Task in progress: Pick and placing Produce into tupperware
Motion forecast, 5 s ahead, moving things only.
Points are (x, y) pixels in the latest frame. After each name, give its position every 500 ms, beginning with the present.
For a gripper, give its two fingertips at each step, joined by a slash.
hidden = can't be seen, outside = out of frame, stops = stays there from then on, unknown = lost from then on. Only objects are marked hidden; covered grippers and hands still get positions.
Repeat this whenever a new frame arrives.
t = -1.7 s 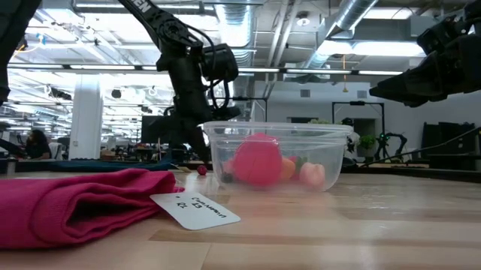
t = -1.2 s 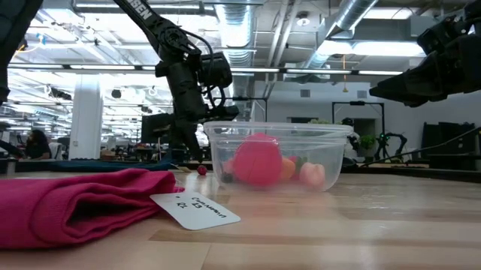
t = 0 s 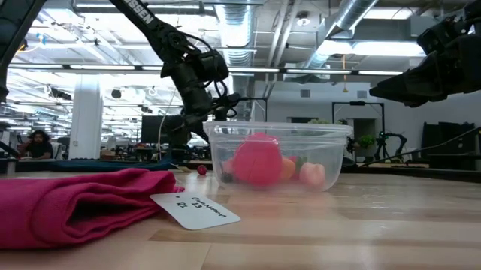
robot's left gripper: (218, 150)/(229, 144) (206, 154)/(216, 153) (221, 142)/(223, 147) (229, 141)/(228, 146) (230, 145)/(227, 150) (231, 143)/(229, 147) (237, 144)/(237, 147) (237, 167)/(236, 170) (235, 163)/(235, 166) (230, 146)/(237, 149) (229, 150)/(237, 150)

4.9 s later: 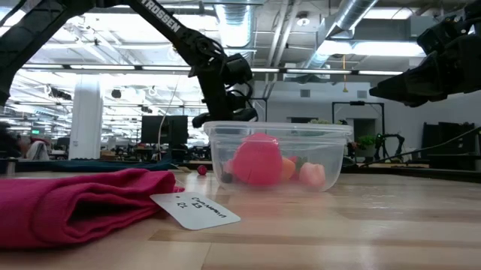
robot's left gripper: (230, 149)/(238, 149) (227, 152)/(236, 151) (227, 157)/(236, 157) (229, 162)/(239, 161) (229, 163)/(237, 162) (230, 166)/(230, 166) (231, 167)/(237, 166) (230, 164)/(242, 163) (229, 165)/(230, 165) (222, 167)/(222, 167) (226, 147)/(226, 147)

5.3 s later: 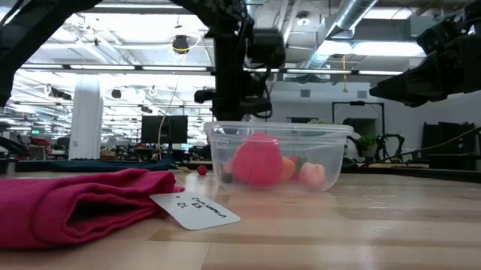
red strawberry: hidden (251, 122) (252, 112) (247, 140) (250, 146) hidden hidden hidden hidden hidden hidden
robot's left gripper: (232, 141)/(232, 141) (242, 120)/(242, 120) (239, 107)/(239, 107) (231, 129)/(231, 129) (240, 129)/(246, 130) (225, 121)/(236, 123) (216, 115)/(229, 114) (236, 107)/(248, 105) (258, 108)/(269, 102) (249, 108)/(257, 103) (217, 121)/(223, 118)

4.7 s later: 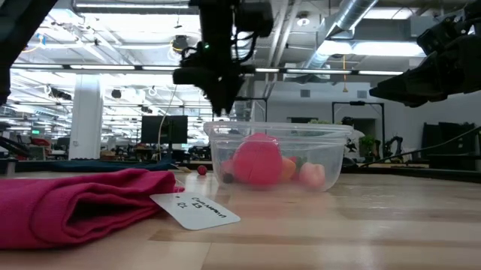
robot's left gripper: (222, 117)/(229, 114) (221, 132)/(228, 130) (212, 147)/(219, 146) (206, 162)/(213, 161) (208, 173)/(215, 171) (212, 177)/(217, 175) (220, 172)/(220, 172) (241, 150)/(241, 150) (252, 121)/(252, 121) (223, 137)/(229, 136) (226, 157)/(237, 153)

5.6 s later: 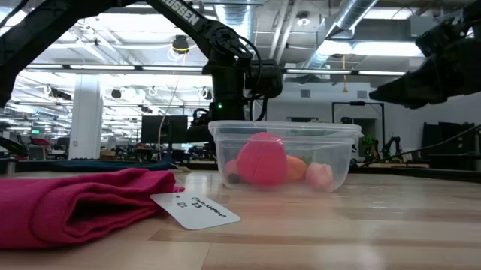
robot's left gripper: (232, 180)/(242, 176) (233, 182)/(237, 181) (238, 175)/(238, 175) (254, 154)/(254, 154) (244, 110)/(244, 110) (243, 97)/(245, 97) (252, 81)/(265, 77) (279, 88)/(290, 88) (254, 4)/(266, 3) outside outside

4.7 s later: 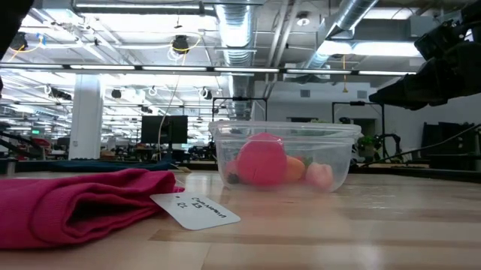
robot's left gripper: outside outside outside (254, 29)/(257, 23) (197, 51)/(197, 46) (166, 64)/(165, 59) (152, 52)/(150, 47) (128, 39)/(122, 34) (124, 58)/(120, 54) stops

